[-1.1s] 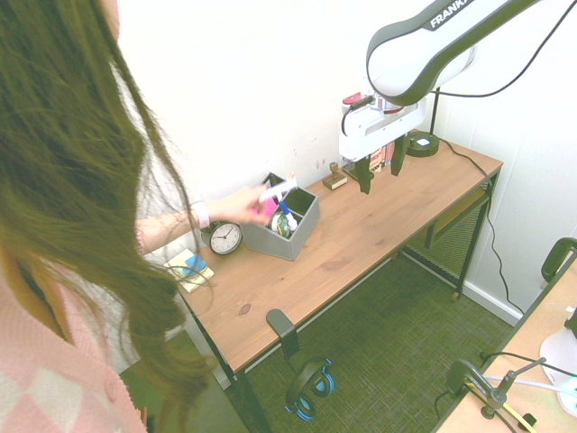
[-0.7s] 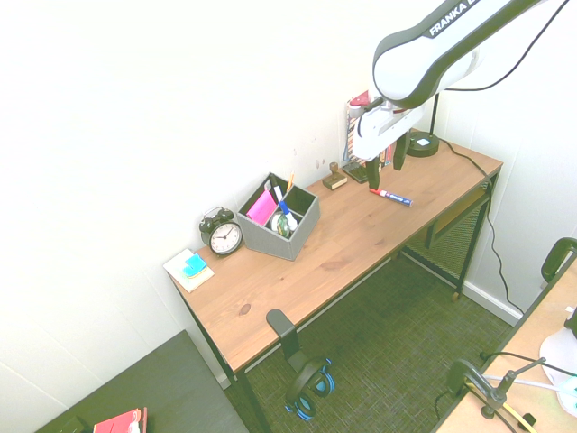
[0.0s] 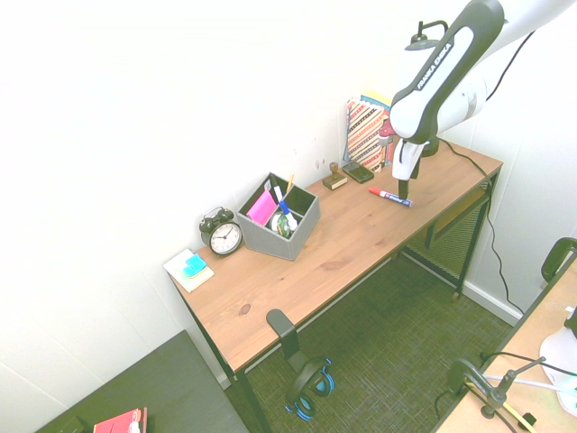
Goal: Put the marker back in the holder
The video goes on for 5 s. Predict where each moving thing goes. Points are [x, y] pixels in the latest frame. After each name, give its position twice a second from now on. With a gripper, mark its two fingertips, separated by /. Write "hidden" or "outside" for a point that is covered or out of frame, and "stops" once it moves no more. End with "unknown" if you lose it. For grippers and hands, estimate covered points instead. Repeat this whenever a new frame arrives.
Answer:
marker with red cap: [390, 197] [390, 197] [390, 197] [390, 197] [385, 192] [363, 170] [309, 189] [297, 198] [296, 202] [299, 211] [300, 213]
robot gripper: [403, 198]/[414, 179] [400, 208]/[409, 190] [397, 209]/[406, 195] [400, 209]/[405, 199] [398, 199]/[403, 192] [373, 176]/[381, 170] [307, 192]/[317, 189] [294, 199]/[304, 197] [292, 201]/[303, 201] [301, 181]/[323, 180] [333, 147]/[365, 138]

